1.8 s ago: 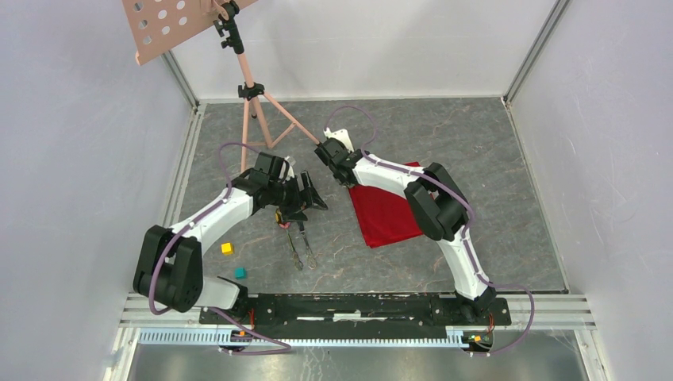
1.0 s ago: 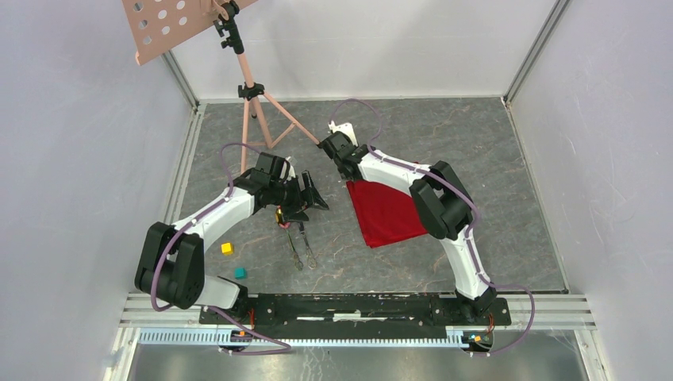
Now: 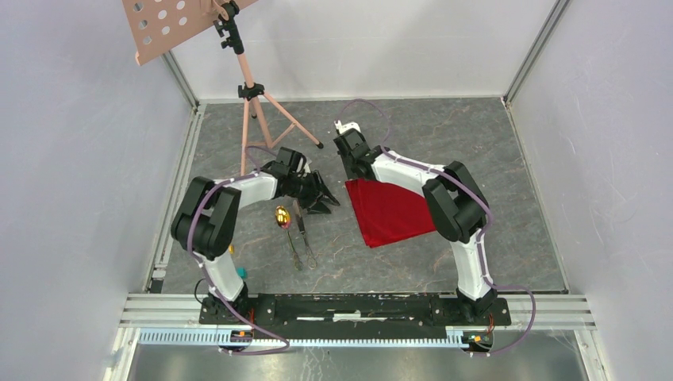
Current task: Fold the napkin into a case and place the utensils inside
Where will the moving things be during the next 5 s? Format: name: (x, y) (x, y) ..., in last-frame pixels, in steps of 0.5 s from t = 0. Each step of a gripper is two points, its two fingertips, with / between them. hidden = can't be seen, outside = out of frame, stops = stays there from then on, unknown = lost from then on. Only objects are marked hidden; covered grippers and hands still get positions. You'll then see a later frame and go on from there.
robot's left gripper: (332, 211)/(339, 204) (347, 194)/(353, 188) (347, 194)/(347, 194) (347, 194)/(347, 194) (341, 201)/(345, 197) (341, 194)/(345, 191) (362, 189)/(363, 189) (351, 192)/(351, 192) stops
robot's right gripper: (357, 170)/(357, 170) (354, 176)/(354, 176) (352, 179)/(352, 179) (347, 184)/(347, 184) (341, 185)/(350, 182) (365, 182)/(372, 181) (367, 227)/(372, 226) (371, 233)/(375, 231) (380, 173)/(387, 172) (393, 170)/(399, 172) (406, 183)/(415, 184)

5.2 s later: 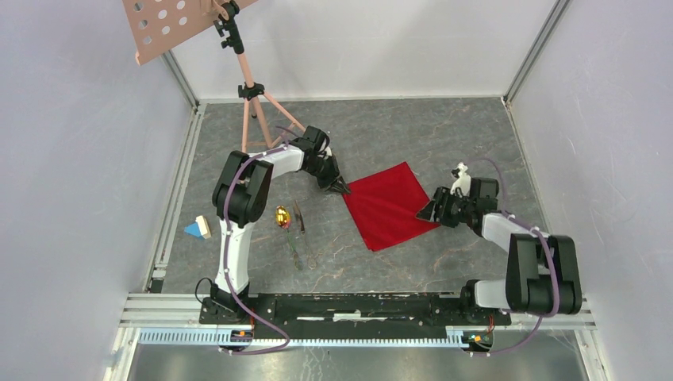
robot's left gripper: (349, 193)/(349, 193) (348, 195)/(348, 195) (355, 221)/(355, 221) (335, 224)/(348, 220) (340, 229)/(344, 228) (359, 240)/(361, 239) (355, 244)/(365, 239) (358, 245)/(366, 242) stops
robot's right gripper: (418, 214)/(428, 217) (427, 213)/(439, 216) (430, 189)/(444, 191) (407, 202)/(422, 201) (403, 208)/(417, 208) (395, 177)/(409, 175) (431, 221)/(444, 224) (433, 238)/(442, 241) (430, 232)/(438, 235) stops

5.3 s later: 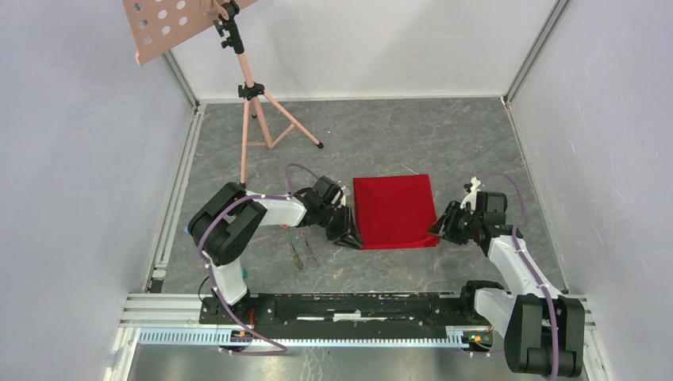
robot's left gripper: (359, 247)/(363, 245) (359, 247)/(363, 245) (360, 247)/(361, 247) (360, 247)/(361, 247) (359, 248)/(361, 247) (354, 249)/(358, 248) (350, 252)/(354, 250) (351, 243)/(355, 241) (375, 232)/(377, 231) (369, 243)/(370, 243) (369, 229)/(375, 227)
robot's right gripper: (428, 230)/(434, 232) (430, 232)/(430, 232) (392, 210)/(392, 210) (369, 179)/(369, 179) (367, 181)/(367, 181) (363, 182)/(363, 182) (361, 182)/(361, 182) (358, 175)/(366, 177) (393, 182)/(401, 184) (397, 181)/(405, 184) (396, 186)/(408, 185)

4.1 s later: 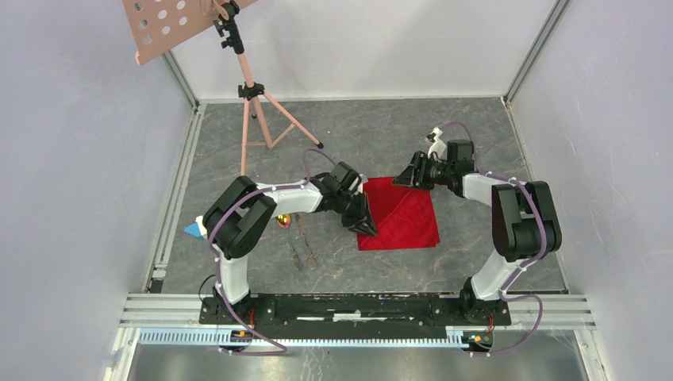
robot's left gripper: (375, 234)/(376, 233) (369, 243)/(370, 242) (368, 223)/(375, 221) (347, 216)/(356, 212) (332, 216)/(341, 210) (323, 220)/(332, 215) (322, 219)/(331, 214) (321, 219)/(330, 214) (322, 220)/(332, 214) (331, 221)/(345, 206) (347, 222)/(359, 202)
robot's right gripper: (393, 182)/(401, 184) (397, 181)/(405, 183) (392, 199)/(404, 197) (413, 233)/(423, 232) (390, 222)/(406, 215) (368, 248)/(376, 242) (370, 246)/(378, 240) (370, 249)/(378, 243) (374, 241)/(374, 241) stops

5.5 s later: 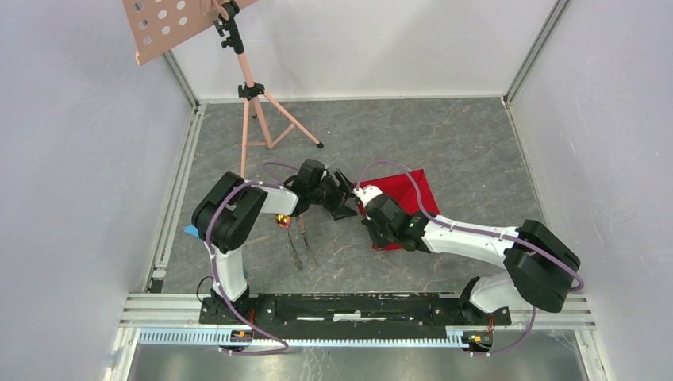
red cloth napkin: (401, 211) (400, 210) (398, 209) (393, 208) (352, 205) (330, 218) (350, 214) (354, 218) (357, 219) stops
robot's left gripper: (357, 212)/(367, 197) (361, 205)/(367, 197) (363, 200)/(367, 196) (363, 196)/(363, 196) (314, 164)/(314, 164) (341, 173)/(341, 173) (378, 186)/(378, 186) (376, 165)/(394, 162) (340, 195)/(359, 192) (325, 194)/(340, 189) (318, 194)/(327, 189)
robot's right gripper: (374, 236)/(374, 236) (375, 237)/(375, 237) (376, 236)/(376, 236) (376, 237)/(376, 237) (319, 225)/(319, 225) (348, 229)/(348, 229) (386, 236)/(386, 236) (392, 239)/(403, 237) (389, 244)/(399, 241) (399, 238)/(414, 234) (387, 190)/(399, 190)

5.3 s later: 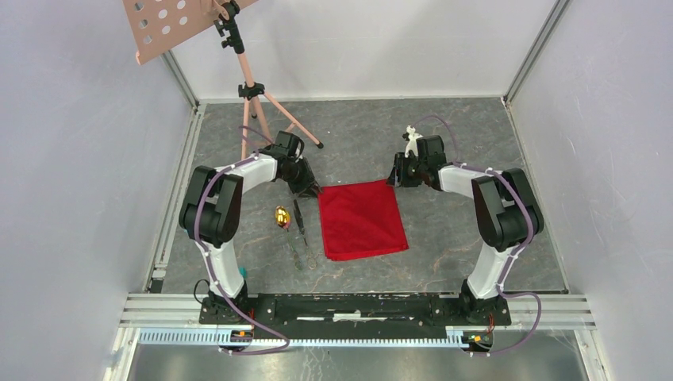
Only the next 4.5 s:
robot's left gripper: (317, 195)/(322, 192) (318, 195)/(320, 194) (309, 184)/(320, 178) (318, 199)/(329, 194) (313, 201)/(326, 196) (291, 196)/(307, 189) (281, 198)/(298, 191) (281, 200)/(299, 193) (309, 212)/(326, 203) (327, 215)/(340, 201)
robot's right gripper: (388, 182)/(394, 182) (393, 179)/(393, 179) (389, 211)/(403, 206) (412, 227)/(419, 225) (394, 217)/(411, 209) (346, 258)/(359, 246) (347, 264)/(359, 253) (353, 257)/(353, 256) (358, 251)/(358, 251) (359, 251)/(360, 250)

